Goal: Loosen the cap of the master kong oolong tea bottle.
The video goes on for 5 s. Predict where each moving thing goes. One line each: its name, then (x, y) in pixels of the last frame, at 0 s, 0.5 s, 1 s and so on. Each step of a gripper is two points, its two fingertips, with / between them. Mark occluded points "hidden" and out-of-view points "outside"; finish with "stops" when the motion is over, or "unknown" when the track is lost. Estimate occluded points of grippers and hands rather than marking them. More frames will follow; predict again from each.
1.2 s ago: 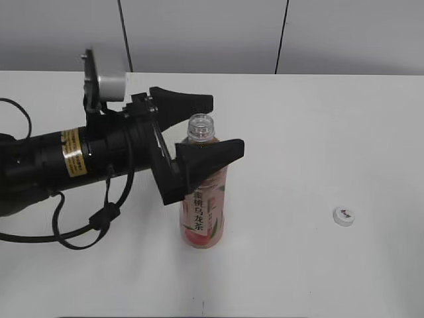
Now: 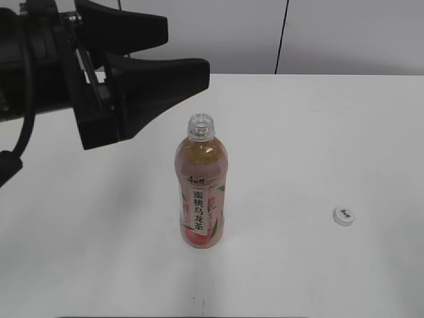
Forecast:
robot's left gripper: (170, 32)/(195, 64) outside outside outside stops

